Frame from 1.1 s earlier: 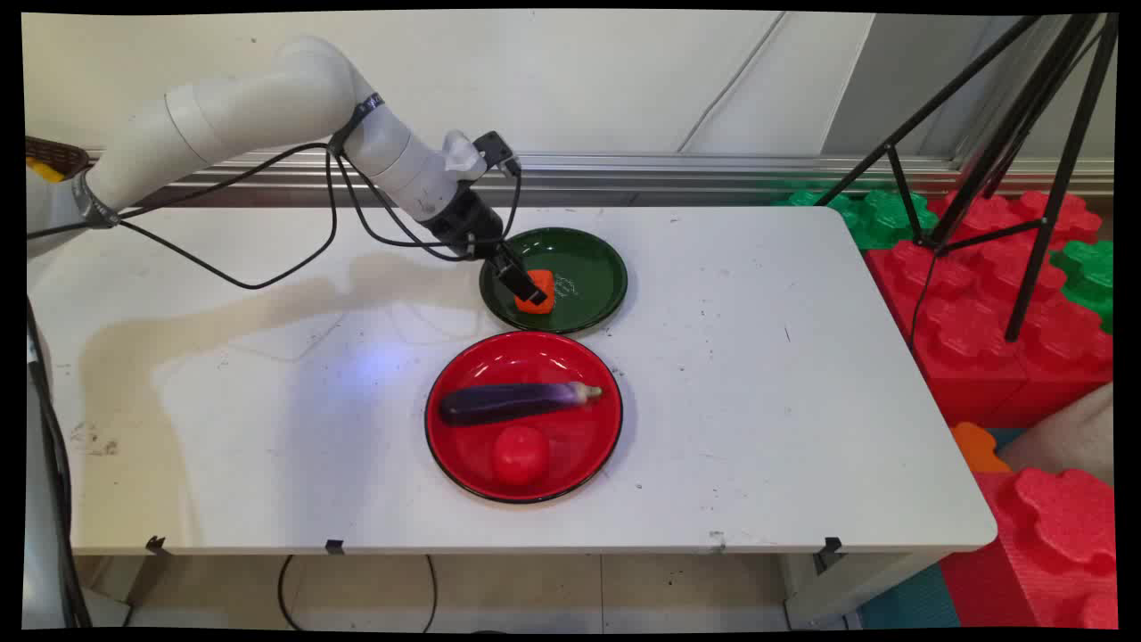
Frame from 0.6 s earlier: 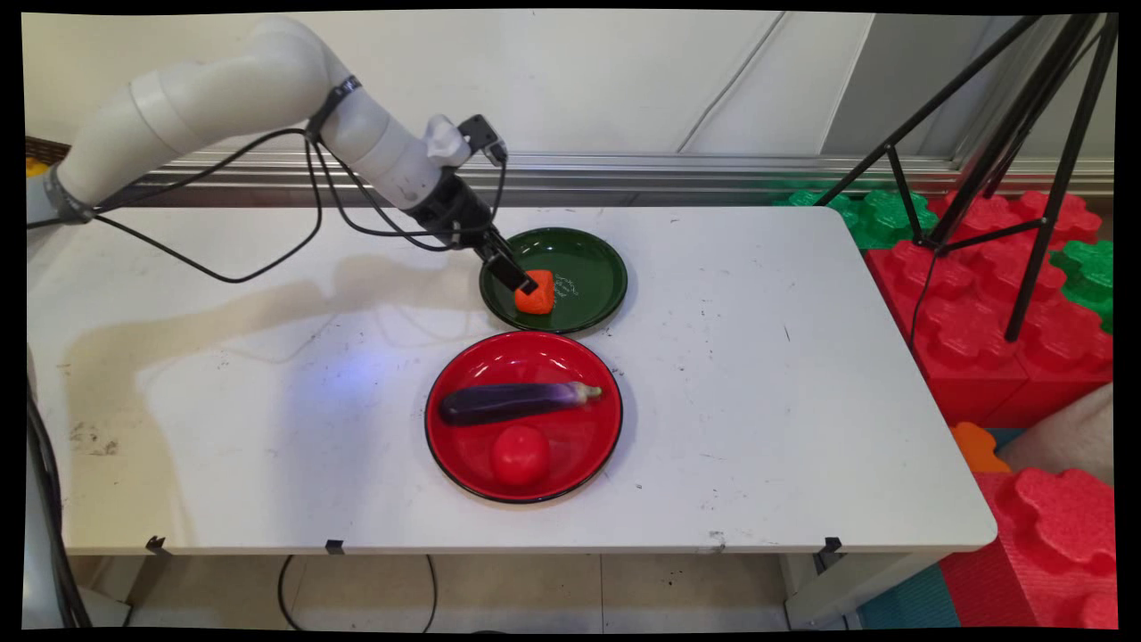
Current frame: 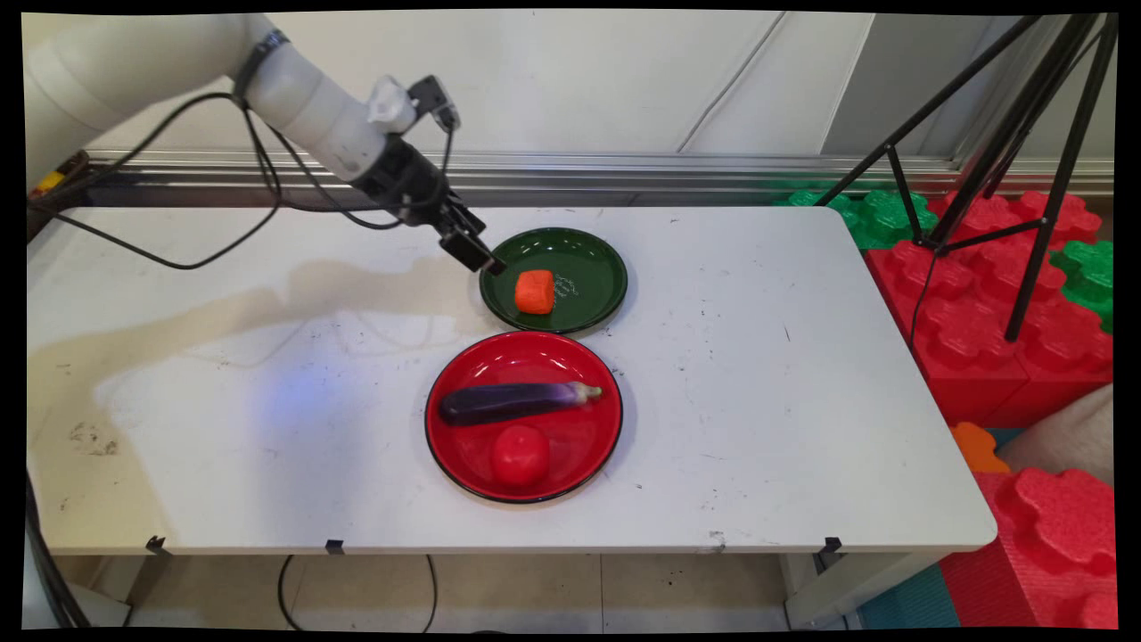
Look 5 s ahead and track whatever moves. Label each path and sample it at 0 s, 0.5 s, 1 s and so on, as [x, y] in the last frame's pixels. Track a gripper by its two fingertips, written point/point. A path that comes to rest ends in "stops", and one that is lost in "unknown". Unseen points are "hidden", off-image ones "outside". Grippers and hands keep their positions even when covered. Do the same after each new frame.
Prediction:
black robot gripper: [501, 269]/[483, 228] [465, 262]/[452, 216] [439, 263]/[430, 214] [415, 266]/[410, 214] [429, 303]/[427, 249] [447, 345]/[447, 289] [460, 390]/[463, 332] [470, 420]/[472, 361] [477, 425]/[476, 374] [476, 419]/[478, 382] [474, 410]/[474, 376]

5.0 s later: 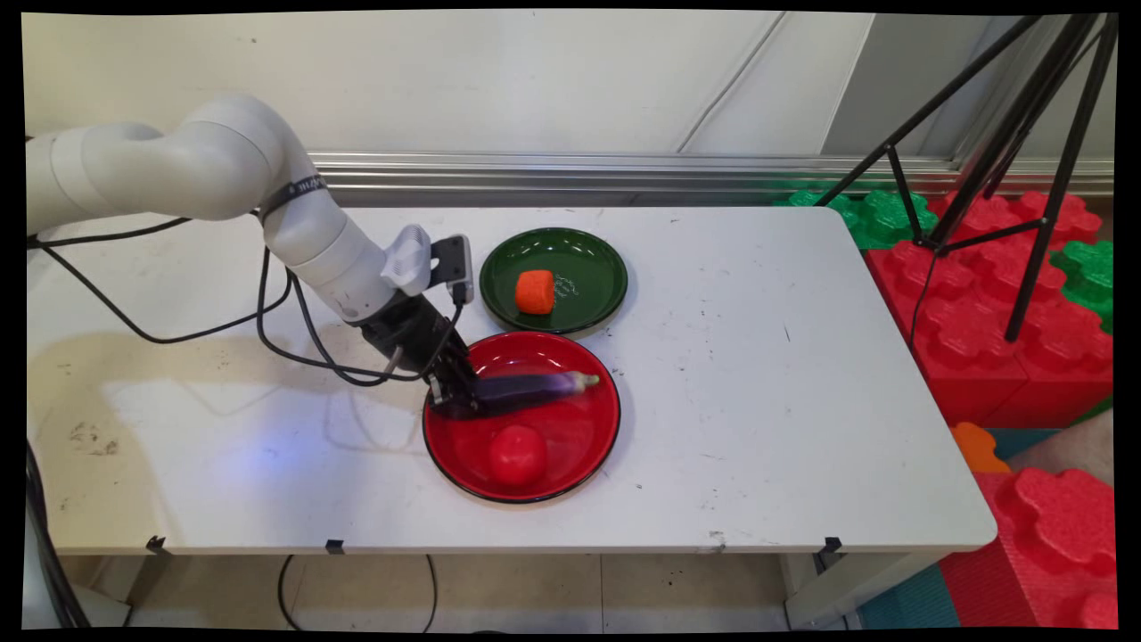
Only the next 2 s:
purple eggplant: [510, 392] [497, 366] [464, 342] [409, 329] [360, 332]
black robot gripper: [474, 410]/[474, 376] [459, 387]/[460, 353] [421, 363]/[425, 329] [368, 350]/[372, 314] [317, 351]/[323, 316]

